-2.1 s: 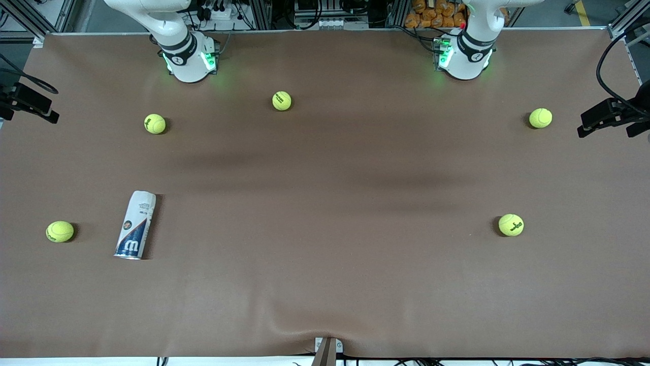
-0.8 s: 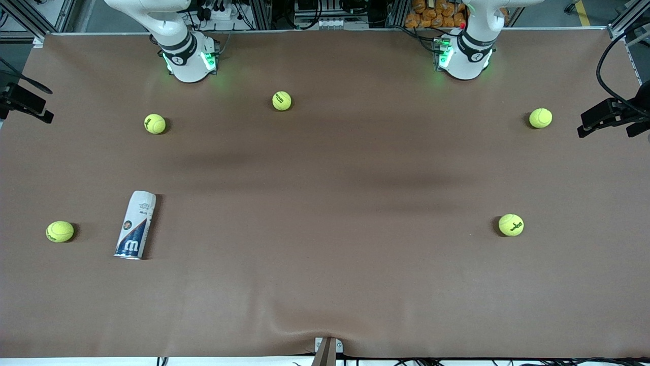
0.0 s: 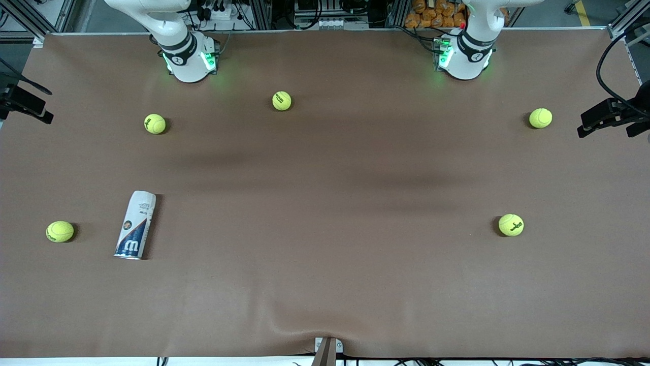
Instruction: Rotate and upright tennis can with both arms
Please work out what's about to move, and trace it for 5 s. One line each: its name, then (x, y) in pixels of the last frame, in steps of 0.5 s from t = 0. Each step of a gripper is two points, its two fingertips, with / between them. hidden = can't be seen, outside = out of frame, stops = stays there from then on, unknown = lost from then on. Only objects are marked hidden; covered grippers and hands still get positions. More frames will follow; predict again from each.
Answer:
white and blue tennis can: (136, 225) (136, 225) (136, 225) (136, 225) (136, 225) (136, 225) (136, 225) (144, 227) (201, 230) (258, 232) (288, 220)
robot's right gripper: (8, 115)/(50, 119) (16, 132)/(56, 136) (34, 175)/(70, 178) (64, 215)/(95, 217) (100, 230)/(127, 231) (117, 230)/(143, 230) (125, 227)/(149, 225) (130, 229)/(148, 227) (159, 237)/(179, 226) (234, 241)/(245, 221) (306, 212)/(307, 192)

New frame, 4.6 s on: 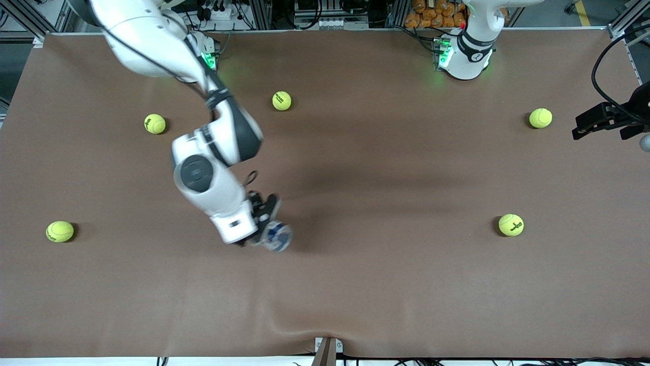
white and blue tennis can: (270, 233) (292, 217) (315, 201) (317, 205) (316, 203) (316, 199) (316, 193) stops
robot's left gripper: (576, 136)/(620, 135) (574, 136)/(618, 136) (560, 142)/(601, 143) (555, 145)/(595, 145) (528, 152)/(559, 155) (486, 176)/(506, 177) (444, 192)/(458, 192) (400, 193)/(414, 194) (375, 190)/(385, 192) (349, 189)/(358, 191) (337, 187)/(347, 188)
robot's right gripper: (250, 238)/(259, 218) (313, 209)/(313, 190) (319, 211)/(316, 193) (320, 216)/(316, 192) (322, 212)/(319, 187) (273, 222)/(283, 193) (196, 228)/(224, 201) (69, 194)/(114, 174) (24, 146)/(69, 141) (15, 128)/(56, 129) (15, 123)/(55, 126)

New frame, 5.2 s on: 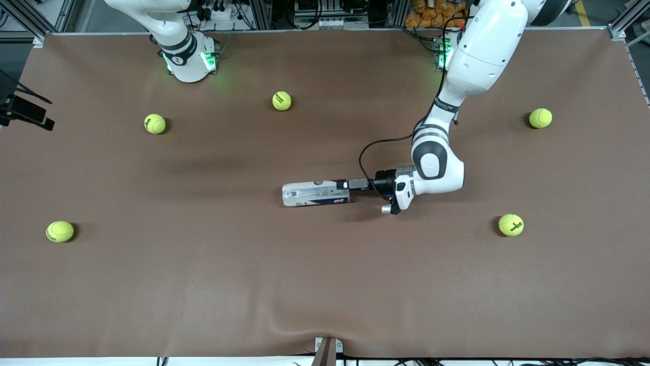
white and blue tennis can: (316, 193) (315, 194) (314, 195) (320, 189) (352, 186) (352, 181) (348, 175) (341, 173) (332, 173) (325, 172) (332, 171)
robot's left gripper: (337, 187)/(346, 188) (336, 189)/(340, 190) (332, 193)/(333, 193) (334, 187)/(335, 187) (357, 181)/(358, 181) (399, 173)/(401, 173) (351, 160)/(353, 160) (321, 169)/(323, 169) (316, 168)/(318, 167) (315, 165)/(317, 165) (310, 169)/(326, 164)

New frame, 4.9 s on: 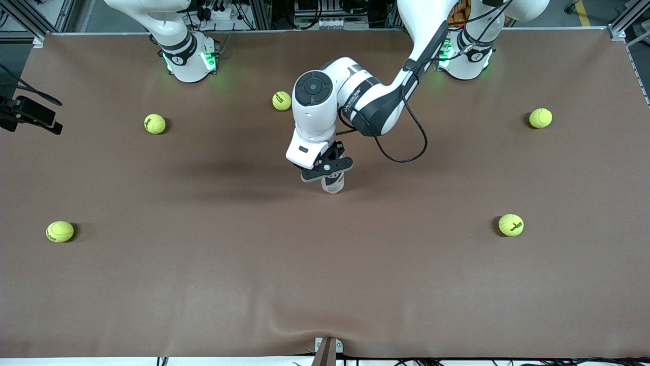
robot's left gripper: (312, 169)/(324, 165) (304, 169)/(328, 163) (321, 159)/(353, 148) (381, 176)/(416, 164) (453, 198)/(491, 191) (513, 205)/(552, 203) (556, 183)/(598, 184) (560, 130)/(606, 132) (571, 118)/(618, 119) (571, 120)/(619, 120) (578, 121)/(625, 121)

